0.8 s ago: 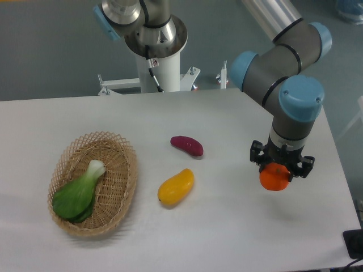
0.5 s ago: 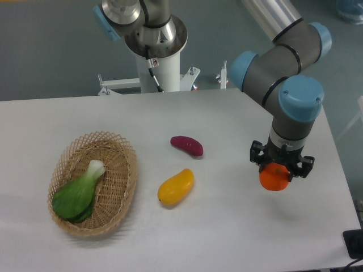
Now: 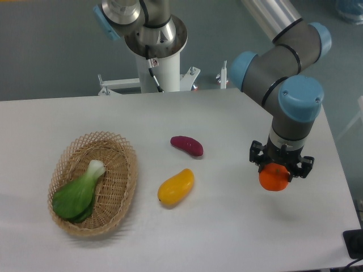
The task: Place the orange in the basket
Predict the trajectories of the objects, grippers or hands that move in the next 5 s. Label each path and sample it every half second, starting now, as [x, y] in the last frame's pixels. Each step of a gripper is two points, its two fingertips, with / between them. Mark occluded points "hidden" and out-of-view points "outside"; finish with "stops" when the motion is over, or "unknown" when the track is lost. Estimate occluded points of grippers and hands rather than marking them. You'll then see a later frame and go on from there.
orange: [274, 177] [264, 181] [233, 188] [173, 194] [127, 198] [107, 203] [104, 208] [100, 210] [97, 209] stops
gripper: [289, 179]/[261, 170] [281, 181]/[254, 172] [251, 190]/[225, 181] [189, 197]/[167, 185] [130, 200]/[111, 186] [105, 210]/[88, 194] [100, 216]/[78, 196] [144, 204]/[116, 189] [219, 193]/[186, 185] [273, 177]/[239, 168] [285, 176]/[251, 166]

